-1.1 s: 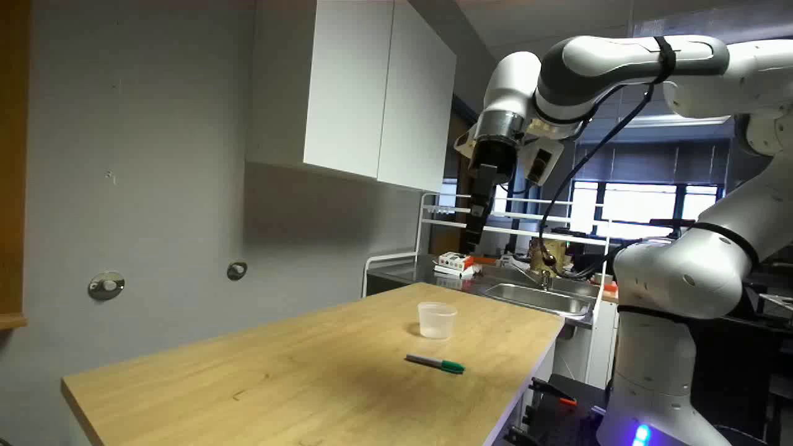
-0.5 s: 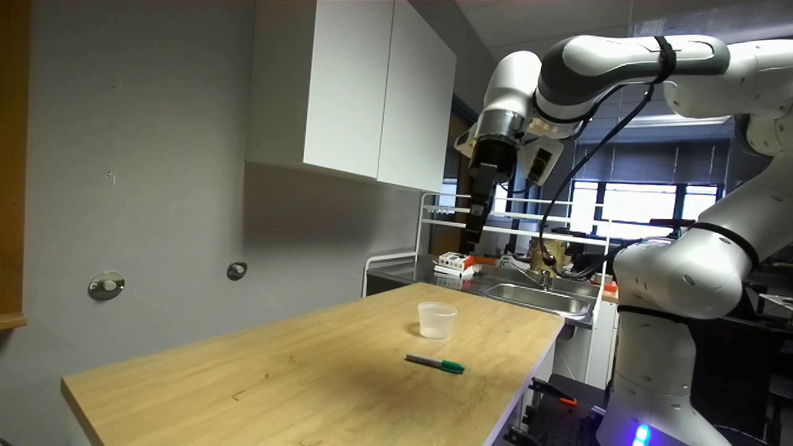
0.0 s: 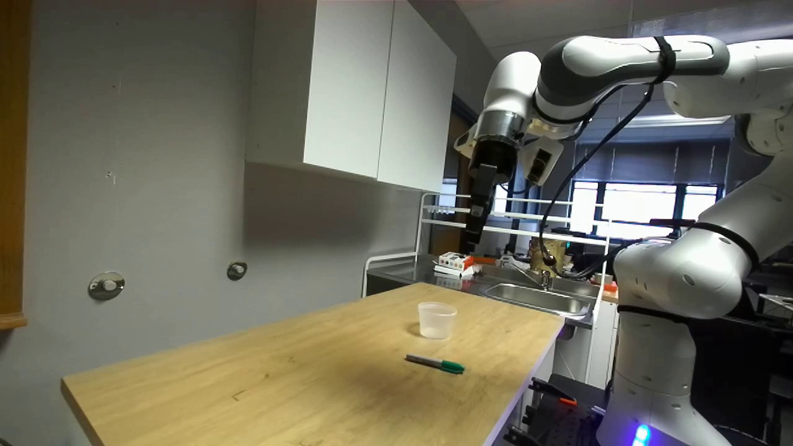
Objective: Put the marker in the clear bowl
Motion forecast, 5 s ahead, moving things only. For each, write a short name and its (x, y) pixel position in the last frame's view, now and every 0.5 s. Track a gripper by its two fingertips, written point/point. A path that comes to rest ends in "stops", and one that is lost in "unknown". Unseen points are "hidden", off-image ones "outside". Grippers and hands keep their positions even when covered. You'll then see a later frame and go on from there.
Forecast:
gripper: (472, 241)/(472, 231) (465, 251)/(459, 242) (443, 276)/(430, 270) (436, 312)/(420, 314) (436, 339)/(421, 343) (437, 352)/(423, 357) (430, 357)/(420, 360) (423, 355)/(421, 356) (420, 353)/(420, 353) (423, 350)/(414, 352) (427, 351)/(413, 356)

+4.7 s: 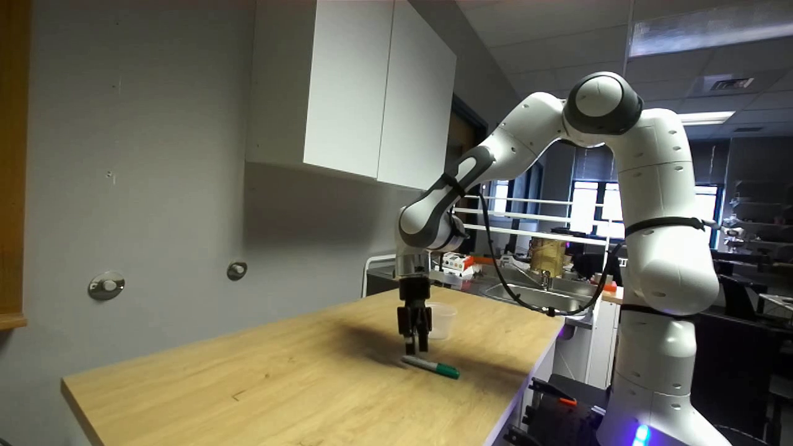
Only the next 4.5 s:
green-capped marker: (431, 367) (431, 367) (431, 367) (431, 367) (419, 337) (406, 304) (416, 279) (431, 267) (447, 279) (449, 286)
gripper: (423, 349)/(413, 352) (428, 354)/(414, 360) (426, 360)/(417, 364) (424, 362)/(420, 364) (416, 350)/(411, 352) (399, 299)/(392, 298) (412, 265)/(405, 262) (433, 262)/(426, 259) (454, 278)/(446, 275) (454, 284)/(445, 281)

